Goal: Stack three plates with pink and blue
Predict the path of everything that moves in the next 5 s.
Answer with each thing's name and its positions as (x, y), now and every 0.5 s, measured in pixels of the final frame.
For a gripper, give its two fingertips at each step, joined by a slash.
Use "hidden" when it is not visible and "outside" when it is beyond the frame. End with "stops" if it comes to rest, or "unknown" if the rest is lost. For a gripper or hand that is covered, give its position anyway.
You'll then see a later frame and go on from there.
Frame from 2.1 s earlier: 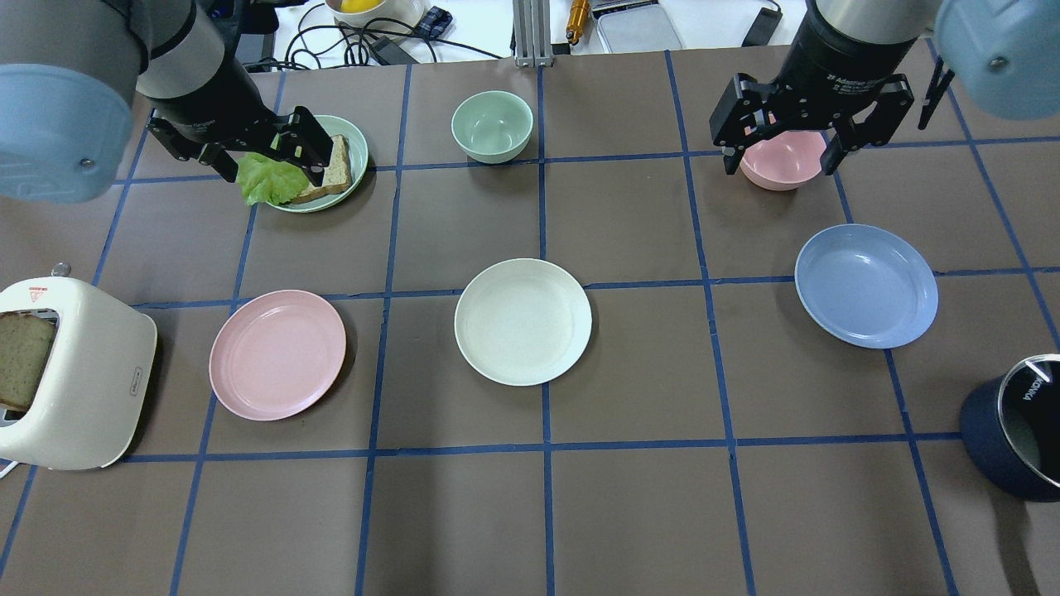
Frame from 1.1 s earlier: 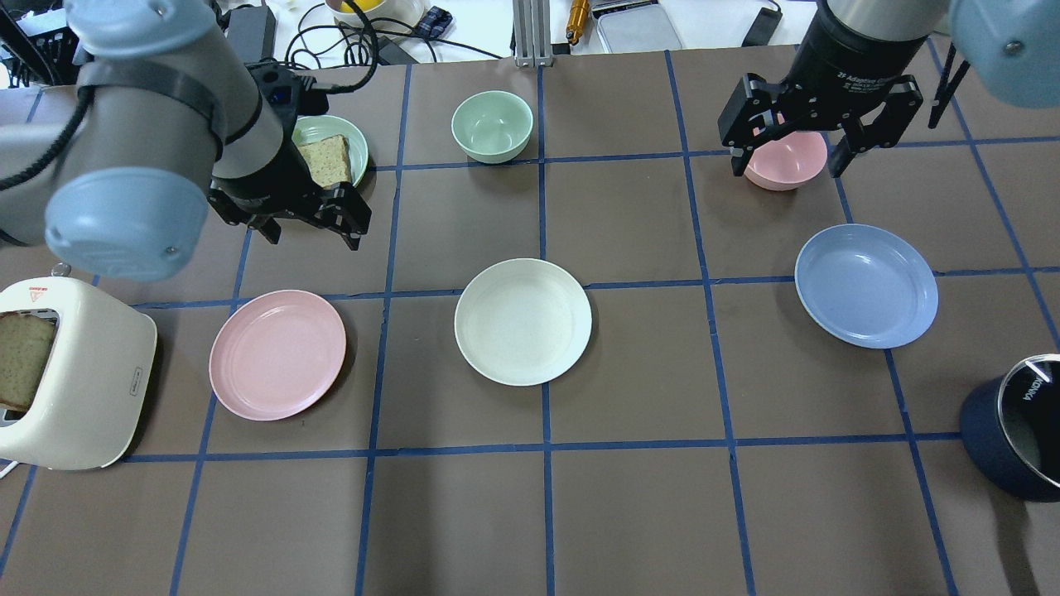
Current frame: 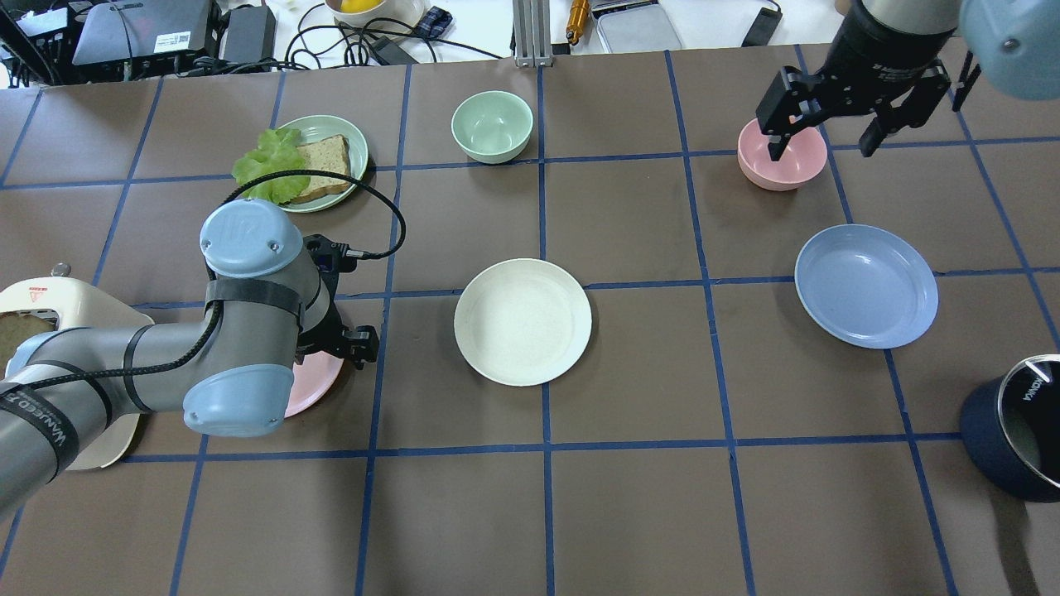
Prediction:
pink plate: (277, 354) (275, 354) (273, 353) (271, 350) (283, 324) (333, 286) (389, 266) (422, 265) (462, 282) (506, 304) (522, 314)
blue plate: (866, 285) (866, 285) (866, 285) (866, 285) (867, 284) (870, 280) (878, 265) (884, 252) (857, 236) (815, 222) (790, 220)
robot's left gripper: (305, 357)/(360, 362) (311, 358)/(359, 362) (316, 349)/(358, 356) (321, 345)/(341, 350) (339, 329)/(342, 330) (389, 303)/(392, 304) (444, 299)/(447, 301) (496, 311)/(499, 313) (529, 331)/(531, 332) (561, 340)/(563, 342) (577, 347)/(579, 349)
robot's right gripper: (778, 156)/(861, 152) (869, 181)/(938, 169) (922, 227)/(976, 215) (919, 256)/(961, 247) (908, 257)/(950, 249) (915, 258)/(934, 255) (932, 249)/(935, 248) (946, 220)/(948, 219) (929, 210)/(932, 209) (866, 205)/(869, 205) (851, 205)/(853, 205)

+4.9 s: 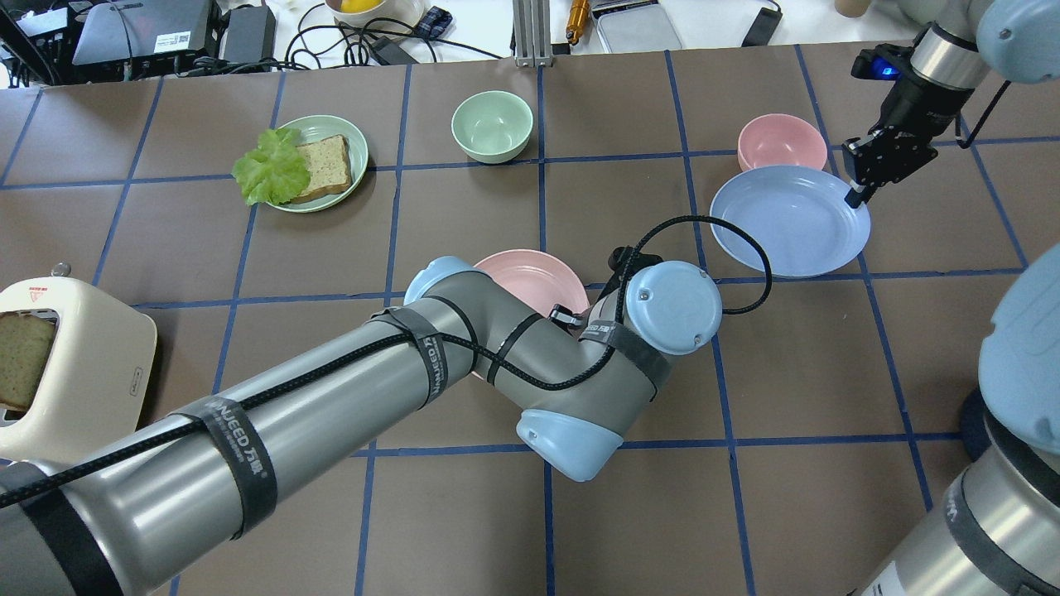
blue plate: (790, 220) (789, 219) (788, 219) (776, 215) (737, 217) (694, 223) (636, 238) (566, 262) (538, 296) (525, 305) (523, 310)
robot's left gripper: (575, 345)/(577, 347) (578, 350)/(581, 351) (576, 347)/(584, 352) (566, 310)/(616, 338) (562, 282)/(624, 315) (495, 228)/(567, 258) (370, 177)/(447, 204) (266, 166)/(345, 184) (213, 162)/(295, 175) (212, 180)/(294, 191) (211, 181)/(293, 193)
robot's right gripper: (852, 205)/(854, 205) (850, 204)/(853, 204) (850, 202)/(853, 202) (839, 201)/(842, 201) (800, 205)/(802, 205) (763, 214)/(765, 214) (705, 225)/(708, 225) (635, 248)/(638, 248) (605, 287)/(607, 287) (588, 299)/(591, 299) (582, 280)/(619, 280)

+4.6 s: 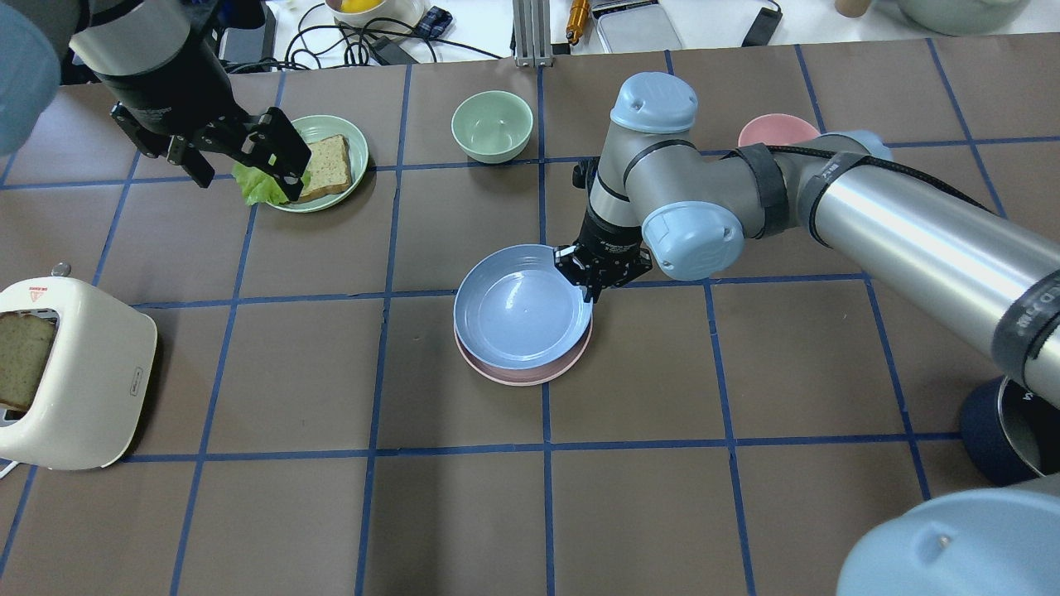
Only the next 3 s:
robot's right gripper: (588, 299)/(592, 299) (582, 272)/(624, 273) (606, 191)/(677, 189) (709, 150)/(797, 145) (767, 180)/(860, 174) (780, 173)/(876, 165) (780, 176)/(876, 169)

